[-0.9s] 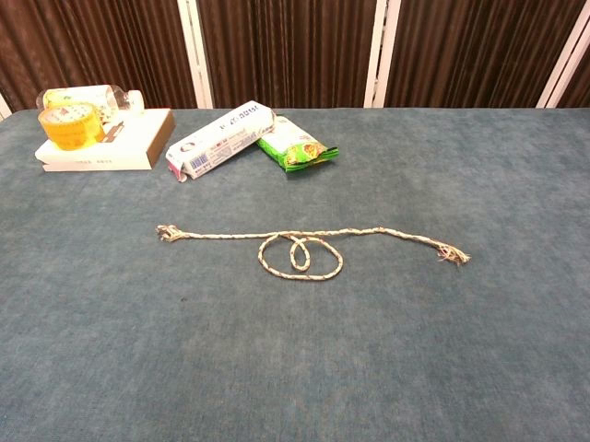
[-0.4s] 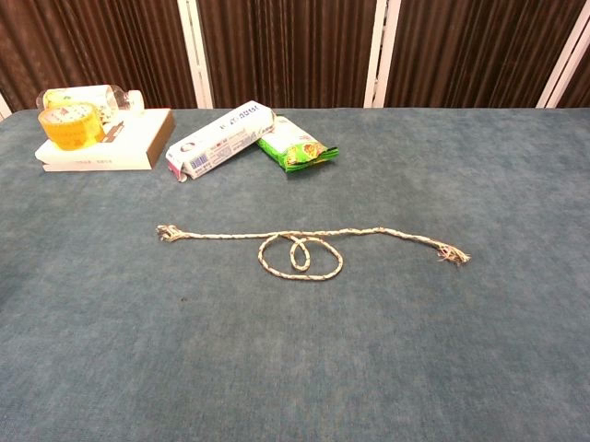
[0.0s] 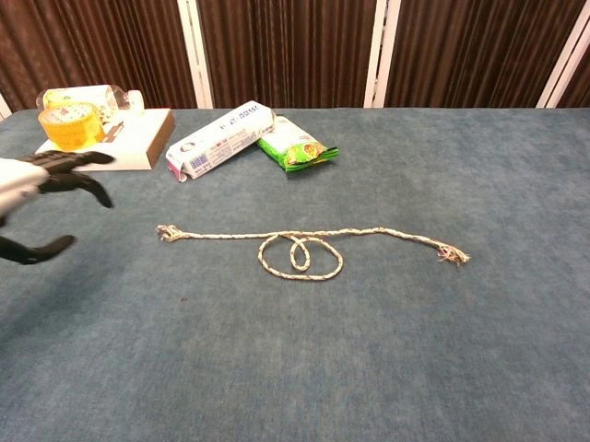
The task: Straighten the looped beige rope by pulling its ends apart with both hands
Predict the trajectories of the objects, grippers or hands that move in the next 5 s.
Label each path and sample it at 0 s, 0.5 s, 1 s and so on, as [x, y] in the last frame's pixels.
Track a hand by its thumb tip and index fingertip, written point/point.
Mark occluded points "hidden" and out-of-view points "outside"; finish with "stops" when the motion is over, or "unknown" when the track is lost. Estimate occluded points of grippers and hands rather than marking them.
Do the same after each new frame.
beige rope: [311, 245] [311, 245] [311, 245] [311, 245] [310, 246] [306, 245] [295, 242] [283, 240] [274, 239] stops
left robot hand: [74, 239]/[111, 205] [128, 237]/[147, 221] [169, 234]/[183, 222] [186, 242]/[198, 231] [189, 240]/[193, 235] [176, 234]/[180, 229] [147, 223]/[151, 218] [124, 214]/[127, 209] [114, 210]/[118, 204] stops
right robot hand: outside outside outside outside outside outside [588, 203]/[567, 157] [484, 239]/[464, 212] [445, 257]/[431, 236] [427, 255]/[422, 243] [432, 248]/[429, 240]

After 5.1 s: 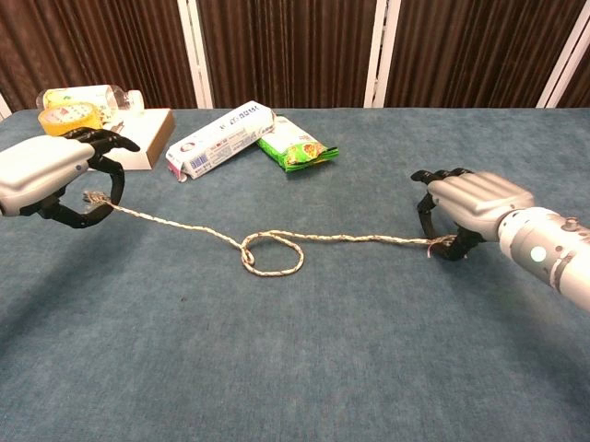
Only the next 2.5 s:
beige rope: [270, 239] [283, 229] [309, 218] [323, 229] [327, 253] [329, 249]
left robot hand: [111, 208]/[114, 203] [82, 215]/[86, 210] [56, 225]/[60, 220] [52, 240]/[55, 235] [65, 251]/[69, 246] [68, 257]/[95, 230]
right robot hand: [433, 247]/[431, 239] [521, 204]/[518, 196] outside outside outside outside

